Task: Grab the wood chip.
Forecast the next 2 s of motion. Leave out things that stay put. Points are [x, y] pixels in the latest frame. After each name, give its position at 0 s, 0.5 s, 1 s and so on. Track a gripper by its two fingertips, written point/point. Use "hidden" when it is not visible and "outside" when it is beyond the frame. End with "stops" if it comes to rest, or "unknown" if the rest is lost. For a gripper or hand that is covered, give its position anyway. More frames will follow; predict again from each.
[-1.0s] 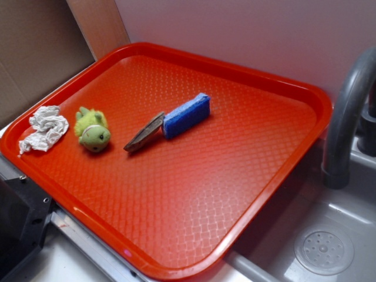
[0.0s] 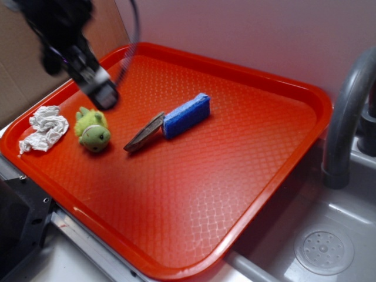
brown wood chip: [145, 133] [145, 133] [144, 133] [116, 116] [100, 106]
robot's right gripper: [90, 68]/[110, 94] [135, 109]/[154, 135] [148, 128]/[165, 150] [148, 131]/[160, 146] [84, 73]/[99, 81]

